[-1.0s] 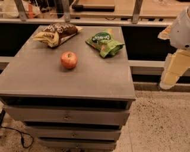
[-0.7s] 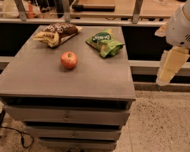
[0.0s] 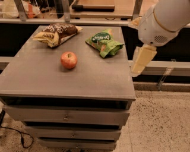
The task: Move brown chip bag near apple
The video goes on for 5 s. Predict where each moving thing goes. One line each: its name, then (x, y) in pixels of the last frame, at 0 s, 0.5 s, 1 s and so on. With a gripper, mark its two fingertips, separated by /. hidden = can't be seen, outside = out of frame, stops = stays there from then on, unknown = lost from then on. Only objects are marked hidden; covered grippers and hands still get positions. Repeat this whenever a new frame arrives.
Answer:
robot gripper: (134, 75)/(129, 25) (118, 64)/(116, 14) (102, 53)/(103, 2) (96, 50)/(97, 3) (91, 47)/(91, 4) (85, 44)/(83, 3) (78, 40)/(70, 1) (72, 39)/(61, 1) (71, 38)/(54, 1) (71, 39)/(49, 3) (68, 40)/(45, 7)

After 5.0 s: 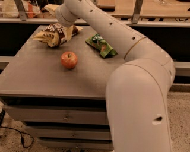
brown chip bag: (57, 34) (57, 34) (56, 34) (56, 33) (59, 32) (62, 31) (62, 35) (61, 40) (62, 44) (62, 45) (63, 47)
green chip bag: (105, 43) (105, 43) (105, 43) (105, 43) (105, 43) (105, 43) (106, 44) (109, 45) (111, 46) stops
robot gripper: (68, 40)/(45, 7) (66, 40)/(45, 14) (61, 38)/(48, 23) (60, 35)/(53, 26) (62, 32)/(57, 25) (64, 29)/(60, 24) (63, 33)/(60, 27) (63, 38)/(59, 32) (64, 42)/(60, 36) (64, 43)/(60, 37) (66, 45)/(60, 36)

